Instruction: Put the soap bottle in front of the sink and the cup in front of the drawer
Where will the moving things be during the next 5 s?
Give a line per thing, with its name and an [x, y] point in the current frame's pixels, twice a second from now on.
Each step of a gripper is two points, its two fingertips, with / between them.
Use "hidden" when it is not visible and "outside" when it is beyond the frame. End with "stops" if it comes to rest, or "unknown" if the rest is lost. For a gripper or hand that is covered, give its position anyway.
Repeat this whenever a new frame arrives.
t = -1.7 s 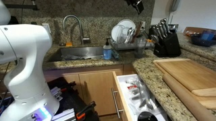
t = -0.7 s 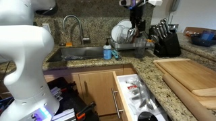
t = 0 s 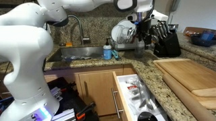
clear plastic cup: [140, 47] [140, 47] [140, 47] [140, 47] [140, 47] [140, 48] [139, 49] [139, 49] [139, 49] [149, 44] [170, 40]
gripper: [140, 42]/[146, 48] [141, 38]/[148, 43] [142, 38]/[149, 43] [141, 32]/[149, 35] [139, 33]/[148, 35] [141, 39]/[149, 42] [141, 46]/[150, 48] [142, 47]/[148, 49] [143, 46]/[143, 46] [151, 40]/[152, 40] [181, 33]/[181, 33]

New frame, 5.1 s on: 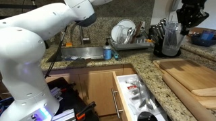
clear plastic cup: [173, 39] [175, 44] [185, 50] [186, 61] [179, 58] [177, 49] [176, 47] [158, 58] [156, 63] [164, 67] [163, 69]
gripper: [184, 34]/[185, 35] [186, 40]/[186, 40] [198, 47]/[199, 48] [198, 57]/[199, 57] [193, 51]/[194, 51] [189, 42]/[189, 42] [187, 41]/[188, 41] [166, 54]/[166, 54] [162, 62]/[162, 63] [171, 65]/[171, 65] [173, 69]/[173, 70]

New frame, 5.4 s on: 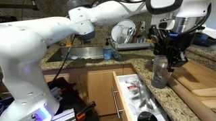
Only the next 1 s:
gripper: [169, 70]/[170, 71] [170, 63]/[176, 72] [160, 20]/[173, 20]

